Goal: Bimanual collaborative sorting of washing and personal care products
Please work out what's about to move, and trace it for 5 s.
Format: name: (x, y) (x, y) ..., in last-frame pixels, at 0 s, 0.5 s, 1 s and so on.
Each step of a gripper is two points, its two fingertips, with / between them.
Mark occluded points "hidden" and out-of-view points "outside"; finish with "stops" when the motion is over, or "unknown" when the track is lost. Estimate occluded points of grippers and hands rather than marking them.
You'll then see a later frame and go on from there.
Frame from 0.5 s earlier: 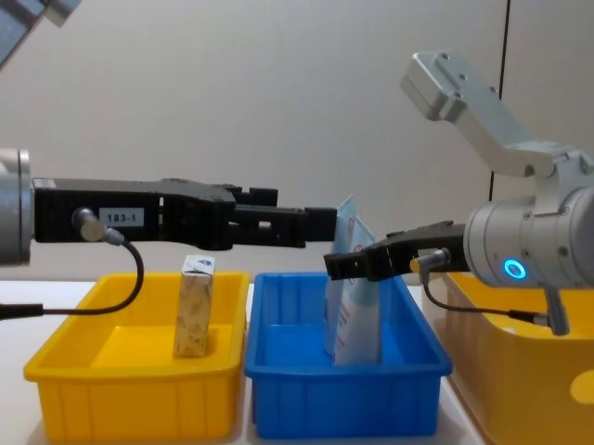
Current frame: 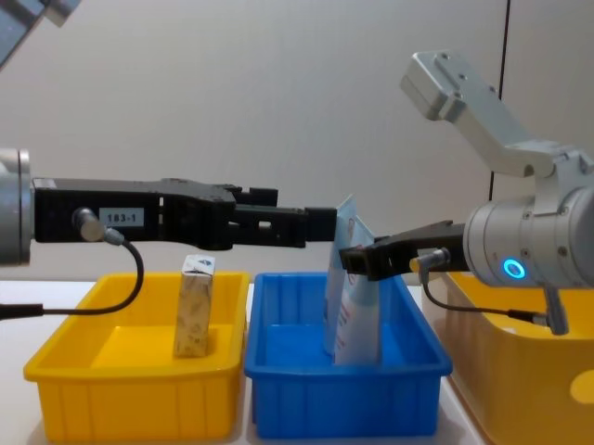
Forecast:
white and light blue tube with red logo: (358, 304) (358, 301) (357, 297) (372, 231) (390, 148) (455, 100) (514, 71) (543, 119) (567, 253) (561, 296) (552, 323)
right gripper: (343, 260)/(359, 250) (350, 255)/(361, 249) (358, 251)/(363, 249) (380, 182)/(384, 180) (406, 97)/(410, 95) (479, 44)/(484, 43) (546, 9)/(550, 7) (571, 65)/(576, 63) (579, 96)/(591, 96) (568, 108)/(581, 113) (548, 107)/(573, 111)

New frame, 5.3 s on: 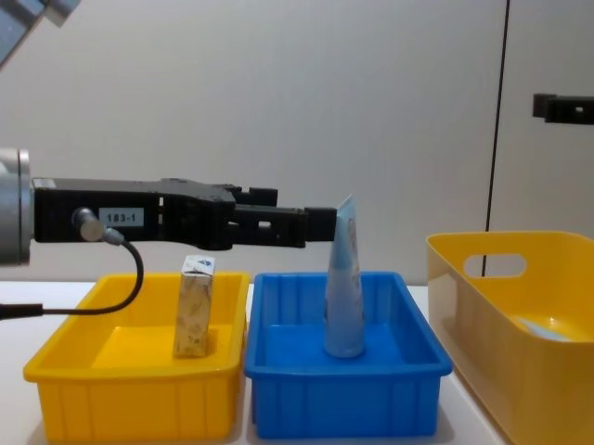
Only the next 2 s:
right gripper: (536, 105)/(570, 107) (502, 105)/(553, 99) (476, 124)/(529, 111) (466, 140)/(515, 126) (463, 146)/(511, 130)

